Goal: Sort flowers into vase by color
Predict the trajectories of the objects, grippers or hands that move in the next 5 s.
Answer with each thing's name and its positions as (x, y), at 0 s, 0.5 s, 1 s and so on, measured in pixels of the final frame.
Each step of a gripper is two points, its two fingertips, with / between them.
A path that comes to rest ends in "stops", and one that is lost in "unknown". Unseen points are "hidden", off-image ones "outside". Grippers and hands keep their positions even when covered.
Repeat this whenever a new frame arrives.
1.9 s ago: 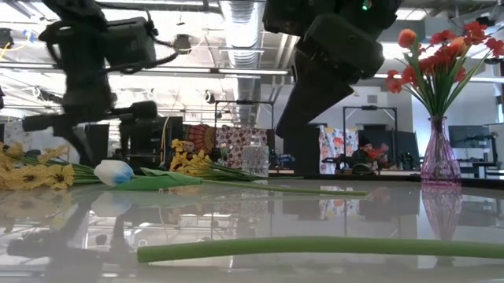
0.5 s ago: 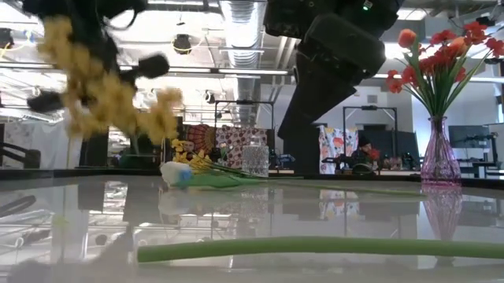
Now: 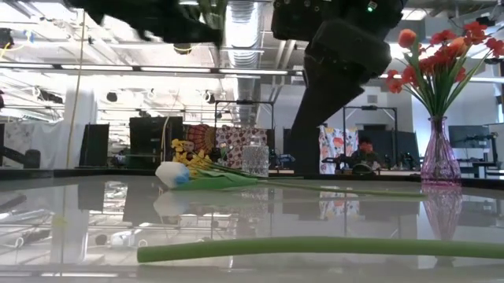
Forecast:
yellow flower bunch: (213, 14) (230, 33) (241, 49) (244, 70) (250, 92) (256, 96) (257, 98) (255, 100) stops
yellow flower bunch: (206, 164) (206, 164) (206, 164) (206, 164) (206, 164) (206, 164) (206, 164) (206, 164) (206, 162) (180, 88) (191, 33)
robot's left gripper: (219, 39)/(219, 39) (245, 81)/(245, 80) (250, 85)/(251, 85) (248, 101)/(248, 101) (248, 123)/(251, 122) (227, 110)/(232, 107) (181, 118)/(184, 111) (184, 110)/(186, 99) (184, 111)/(186, 100) (179, 92)/(165, 75) (165, 127)/(164, 121)
robot's right gripper: (293, 136)/(294, 132) (317, 105)/(317, 106) (333, 110)/(334, 111) (327, 111)/(328, 110) (317, 109)/(319, 111) (303, 99)/(301, 104) (268, 148)/(274, 147) (276, 182)/(283, 177) (279, 181)/(279, 181) (236, 117)/(237, 118) (226, 74)/(227, 75)

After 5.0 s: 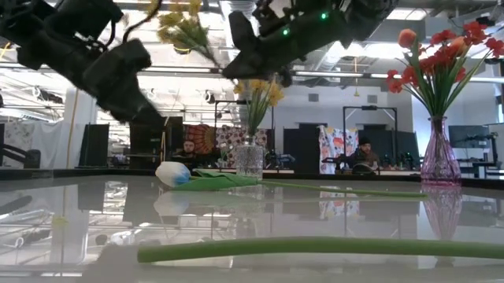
yellow flower bunch: (191, 33) (196, 24) (200, 17) (197, 14) (198, 15) (205, 22) (230, 43) (229, 57) (232, 65) (239, 76) (248, 87)
robot's left gripper: (165, 127)/(164, 121) (173, 73)/(172, 60) (196, 40)/(195, 23) (211, 32)/(209, 15) (210, 25)/(210, 25) (212, 50)/(212, 50) (239, 93)/(239, 93) (241, 103)/(241, 103) (240, 110)/(240, 110) (248, 128)/(248, 128) (247, 133)/(252, 131)
robot's right gripper: (226, 74)/(227, 75) (223, 59)/(224, 60) (215, 41)/(216, 42) (215, 42)/(215, 43) (214, 40)/(216, 44) (252, 73)/(257, 81) (283, 120)/(292, 122) (290, 122)/(298, 124) stops

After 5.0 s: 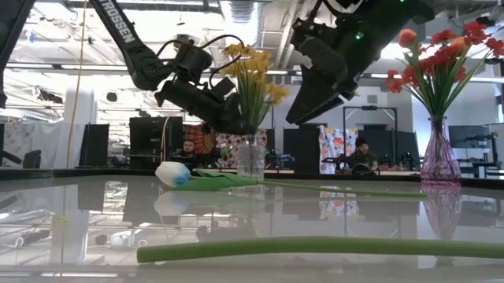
blue and white tulip: (235, 182) (235, 182) (235, 182) (235, 182) (235, 182) (233, 140) (231, 89) (230, 47) (229, 47) (228, 47) (216, 45)
robot's left gripper: (247, 133)/(252, 131) (223, 127)/(228, 125) (174, 150)/(175, 148) (164, 104)/(166, 100) (167, 86)/(162, 76) (165, 97)/(161, 89) (183, 52)/(171, 36) (220, 59)/(213, 41) (243, 44)/(235, 25) (240, 44)/(239, 41) (237, 50)/(237, 50)
robot's right gripper: (288, 120)/(296, 122) (294, 123)/(296, 128) (286, 163)/(288, 162) (283, 175)/(287, 173) (286, 204)/(289, 200) (277, 138)/(277, 138) (243, 15)/(243, 16) (220, 19)/(220, 20) (220, 25)/(220, 25) (219, 26)/(219, 27) (219, 33)/(222, 43)

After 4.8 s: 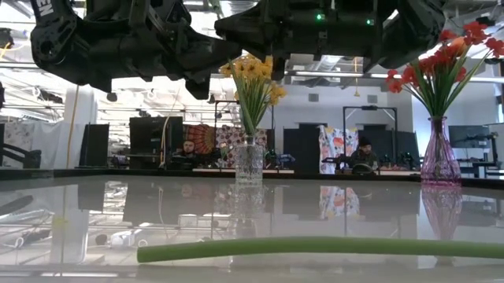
blue and white tulip: (226, 47) (201, 42) (202, 48) (217, 56) (224, 57) (226, 61) (231, 69) (231, 78) (233, 87) (233, 89) (227, 92)
robot's left gripper: (240, 49)/(240, 49) (216, 60)/(216, 60) (197, 77)/(197, 77) (235, 85)/(235, 85) (237, 81)/(237, 81) (241, 81)/(241, 81) (244, 91)/(244, 91) (243, 108)/(243, 108) (242, 117)/(242, 117) (243, 122)/(243, 122) (243, 120)/(244, 117)
robot's right gripper: (218, 26)/(220, 31) (245, 73)/(250, 84) (259, 95)/(262, 105) (258, 91)/(262, 103) (262, 96)/(266, 107) (262, 95)/(265, 106) (262, 95)/(265, 106) (264, 98)/(267, 108) (263, 99)/(266, 109) (263, 99)/(266, 109) (266, 104)/(269, 114)

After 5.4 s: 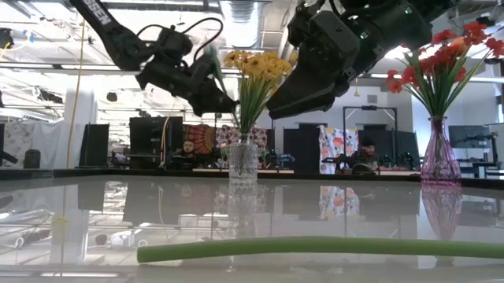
blue and white tulip: (323, 247) (323, 247) (323, 247) (323, 247) (323, 247) (323, 247) (323, 247) (323, 247) (323, 248) hidden (331, 235)
robot's left gripper: (235, 110)/(236, 106) (218, 113)/(219, 111) (188, 98)/(184, 95) (190, 72)/(190, 72) (214, 72)/(214, 72) (212, 74)/(212, 74) (180, 84)/(180, 84) (184, 76)/(184, 76) (183, 77)/(183, 77) (181, 76)/(181, 76) (178, 81)/(178, 81)
robot's right gripper: (267, 107)/(271, 116) (267, 107)/(271, 115) (266, 108)/(270, 117) (266, 108)/(270, 116) (266, 108)/(270, 117) (267, 111)/(271, 119) (292, 73)/(286, 94) outside/(391, 50) outside outside outside

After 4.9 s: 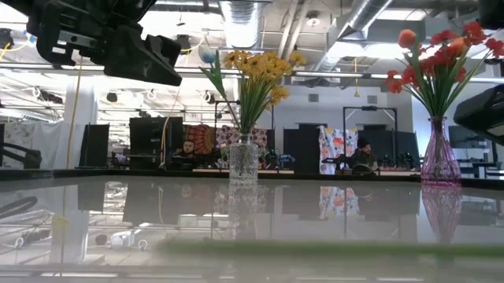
blue and white tulip: (335, 252) (316, 168) (256, 116) (260, 116) (256, 108) (269, 114) (272, 71) (203, 35) (198, 40) (203, 42) (259, 38)
robot's left gripper: (178, 82)/(178, 82) (181, 54)/(174, 49) (198, 128)/(179, 102) (212, 141)/(201, 124) (201, 133)/(201, 132) (215, 145)/(215, 145) (244, 101)/(244, 101) outside (235, 17)/(235, 17) (237, 18)/(237, 18) (235, 48)/(231, 44)
robot's right gripper: outside (362, 162)/(361, 161) (255, 119)/(255, 119) (257, 119)/(257, 118) (249, 113)/(246, 109) (227, 72)/(224, 61) (329, 153)/(318, 145) (284, 71)/(283, 77) outside/(230, 9) outside/(223, 2) (233, 20)/(234, 21)

